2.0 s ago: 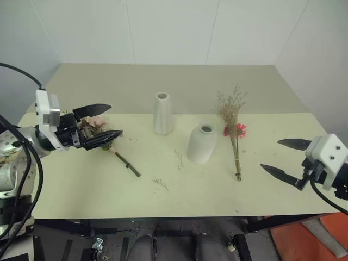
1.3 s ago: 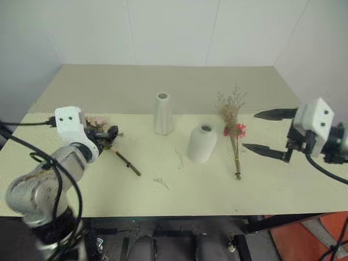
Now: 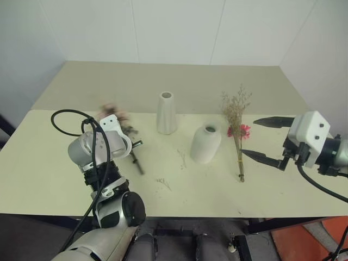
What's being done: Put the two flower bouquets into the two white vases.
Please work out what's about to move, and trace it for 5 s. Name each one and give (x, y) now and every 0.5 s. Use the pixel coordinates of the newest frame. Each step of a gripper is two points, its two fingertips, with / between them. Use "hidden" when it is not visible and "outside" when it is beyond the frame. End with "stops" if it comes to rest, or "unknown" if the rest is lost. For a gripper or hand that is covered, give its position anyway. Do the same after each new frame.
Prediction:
pink rose bouquet: (117, 129) (94, 83) (74, 22) (101, 17) (135, 15) (146, 19) (147, 24) (162, 33) (169, 52) (166, 54) (166, 54)
left gripper: (122, 142)/(126, 142) (106, 103)/(110, 103) (99, 43)/(102, 42) (126, 29)/(129, 28) (151, 34)/(153, 33) (159, 45)/(161, 44) (159, 57)/(162, 56) (164, 67)/(173, 68) (158, 65)/(177, 70) (136, 90)/(147, 103) (156, 123)/(155, 153)
right gripper: (253, 122)/(240, 150) (255, 123)/(241, 149) (258, 126)/(242, 151) (266, 131)/(245, 156) (270, 131)/(248, 156) (267, 133)/(246, 157) (267, 134)/(245, 158) (268, 132)/(246, 156) (270, 131)/(248, 154) (269, 129)/(247, 152) (247, 121)/(232, 142)

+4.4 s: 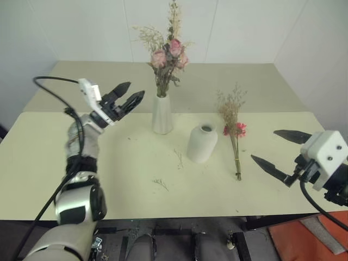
red flower and dried grass bouquet: (233, 126) (233, 126) (233, 126) (242, 101) (268, 46) (251, 16) (237, 39) (212, 63) (196, 80) (194, 85) (195, 85)
left gripper: (130, 82)/(145, 91) (156, 122)/(154, 152) (159, 127)/(158, 157) (158, 128)/(157, 158) (153, 127)/(152, 157) (143, 126)/(145, 153) (141, 126)/(144, 153) (141, 125)/(144, 153) (141, 124)/(145, 152) (140, 125)/(144, 152) (122, 120)/(128, 147)
right gripper: (273, 132)/(251, 155) (251, 121)/(233, 140) (233, 125)/(225, 147) (242, 108)/(239, 119) (262, 75)/(260, 78) (233, 48)/(229, 49) (220, 72)/(216, 72) (212, 91)/(202, 94) (215, 107)/(197, 115) (253, 127)/(234, 144) (298, 132)/(278, 153)

